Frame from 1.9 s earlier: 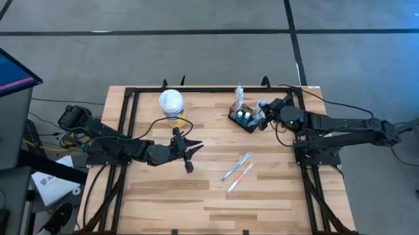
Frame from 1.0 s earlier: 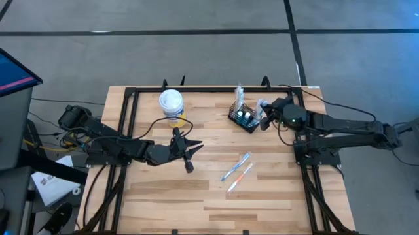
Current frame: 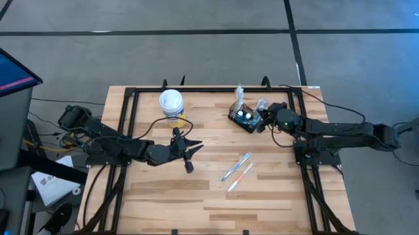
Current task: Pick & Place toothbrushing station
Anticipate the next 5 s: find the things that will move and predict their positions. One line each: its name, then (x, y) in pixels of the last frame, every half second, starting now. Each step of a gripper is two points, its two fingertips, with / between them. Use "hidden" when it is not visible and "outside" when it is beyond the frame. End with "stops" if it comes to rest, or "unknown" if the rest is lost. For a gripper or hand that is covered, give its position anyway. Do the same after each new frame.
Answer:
robot's left gripper: (202, 142)/(203, 145) (202, 142)/(203, 145) (202, 142)/(203, 145) (202, 142)/(203, 145) (202, 142)/(203, 145) (207, 152)/(207, 154) (224, 166)/(224, 170) (229, 169)/(229, 173) stops
robot's right gripper: (257, 110)/(258, 109) (255, 109)/(256, 108) (256, 112)/(258, 111) (256, 112)/(258, 110) (255, 110)/(260, 105) (252, 116)/(254, 112) (251, 135)/(253, 131) (246, 144)/(248, 139) stops

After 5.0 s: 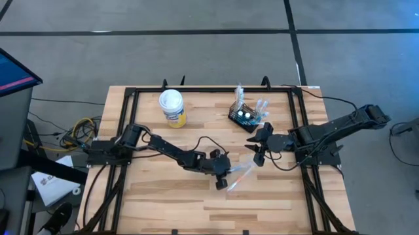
wrapped blue toothbrush: (238, 168) (240, 162) (232, 145) (228, 141) (225, 137) (223, 135) (223, 135) (223, 135) (217, 140) (222, 136) (241, 125)
robot's left gripper: (229, 171)/(230, 174) (232, 164)/(232, 165) (223, 150)/(223, 150) (211, 142)/(212, 142) (213, 144)/(213, 145) (213, 144)/(213, 145) (213, 145)/(213, 145) (213, 145)/(213, 145) (213, 143)/(213, 146) stops
robot's right gripper: (245, 145)/(247, 141) (245, 145)/(247, 141) (241, 145)/(242, 140) (237, 145)/(238, 140) (229, 141)/(231, 135) (229, 141)/(230, 136) (228, 141)/(229, 135) (223, 138)/(223, 133) (223, 138)/(223, 138) (229, 133)/(229, 133) (244, 123)/(244, 123)

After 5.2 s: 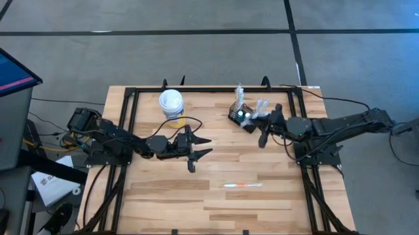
robot's right gripper: (249, 119)/(249, 119) (256, 115)/(256, 115) (259, 113)/(259, 113) (252, 115)/(252, 115) (250, 114)/(250, 114) (249, 116)/(249, 116) (247, 117)/(247, 117) (249, 118)/(250, 117) (249, 118)/(251, 116) (252, 121)/(255, 116) (251, 144)/(253, 139)

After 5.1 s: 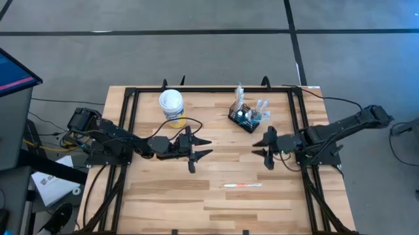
wrapped orange toothbrush: (242, 185) (242, 185) (242, 183) (242, 182) (242, 180) (241, 180) (237, 175) (235, 172) (233, 169) stops
robot's left gripper: (212, 143)/(213, 150) (212, 143)/(213, 150) (212, 143)/(213, 150) (212, 143)/(213, 150) (212, 143)/(213, 151) (212, 147)/(213, 154) (214, 149)/(214, 155) (226, 160)/(224, 166) (233, 170)/(232, 176) (234, 164)/(234, 170) (237, 164)/(236, 171)
robot's right gripper: (252, 150)/(252, 145) (256, 174)/(257, 169) (260, 183)/(260, 178) (260, 186)/(261, 181) (261, 185)/(261, 184) (261, 184)/(261, 184) (255, 178)/(255, 178) (246, 169)/(246, 169) (244, 167)/(244, 167) stops

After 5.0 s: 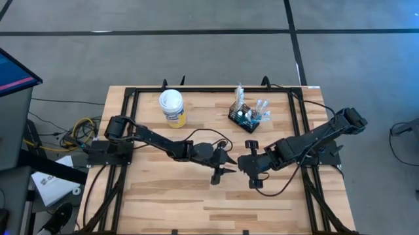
wrapped orange toothbrush: (231, 167) (230, 167) (227, 160) (223, 154) (219, 137) (217, 116) (225, 103) (228, 99) (232, 95) (237, 98) (238, 100)
robot's left gripper: (237, 164)/(236, 171) (238, 165)/(237, 171) (238, 169)/(238, 169) (236, 161)/(236, 161) (230, 135)/(230, 135) (227, 111)/(227, 111) (231, 98)/(231, 98) (237, 91)/(237, 91) (237, 87)/(237, 87) (243, 92)/(243, 92) (243, 93)/(243, 93)
robot's right gripper: (241, 167)/(241, 167) (240, 167)/(240, 167) (240, 167)/(240, 167) (241, 157)/(241, 157) (240, 148)/(240, 148) (240, 144)/(240, 144) (241, 141)/(241, 141) (241, 138)/(241, 138) stops

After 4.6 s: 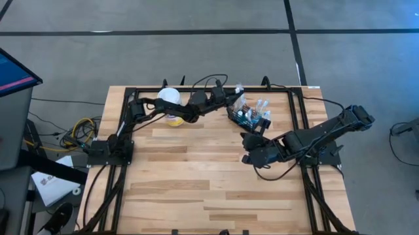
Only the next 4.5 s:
robot's left gripper: (243, 92)/(243, 92) (243, 93)/(243, 93) (243, 95)/(244, 95) (242, 97)/(242, 98) (240, 99)/(240, 99) (239, 101)/(240, 102) (239, 100)/(241, 104) (239, 98)/(242, 104) (236, 95)/(240, 102) (235, 101)/(237, 109)

